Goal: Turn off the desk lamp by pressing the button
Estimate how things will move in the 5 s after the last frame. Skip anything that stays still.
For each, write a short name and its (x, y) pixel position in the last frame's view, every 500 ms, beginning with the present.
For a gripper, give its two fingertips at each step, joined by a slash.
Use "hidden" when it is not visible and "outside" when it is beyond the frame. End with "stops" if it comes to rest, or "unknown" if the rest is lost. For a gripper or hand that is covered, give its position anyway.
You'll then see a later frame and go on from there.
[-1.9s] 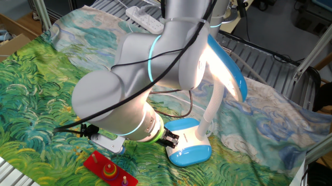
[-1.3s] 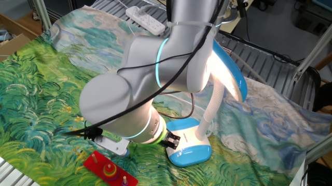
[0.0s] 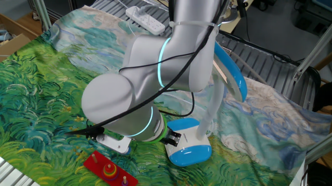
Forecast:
gripper: (174, 140)/(170, 138) (171, 139)/(171, 139) (170, 140)/(170, 140) (170, 140)/(170, 140) (171, 139)/(171, 139) (171, 141)/(171, 141) (172, 141)/(172, 141) (173, 140)/(173, 140) (175, 140)/(175, 140) stops

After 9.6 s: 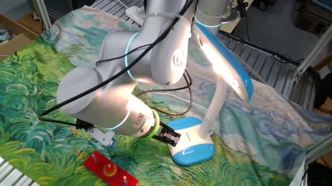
gripper: (178, 139)/(178, 139) (178, 140)/(178, 140) (179, 139)/(179, 139) (179, 140)/(179, 140) (180, 140)/(180, 140) (180, 141)/(180, 141) (179, 141)/(179, 141) (180, 140)/(180, 140) (176, 142)/(176, 142) (176, 139)/(176, 139) (170, 137)/(170, 137)

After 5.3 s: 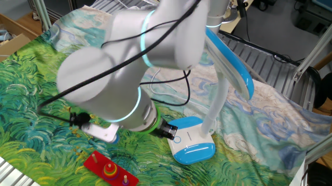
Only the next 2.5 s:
gripper: (169, 136)/(169, 136) (165, 132)/(165, 132) (153, 128)/(153, 128) (145, 125)/(145, 125) (130, 123)/(130, 123) (121, 122)/(121, 122)

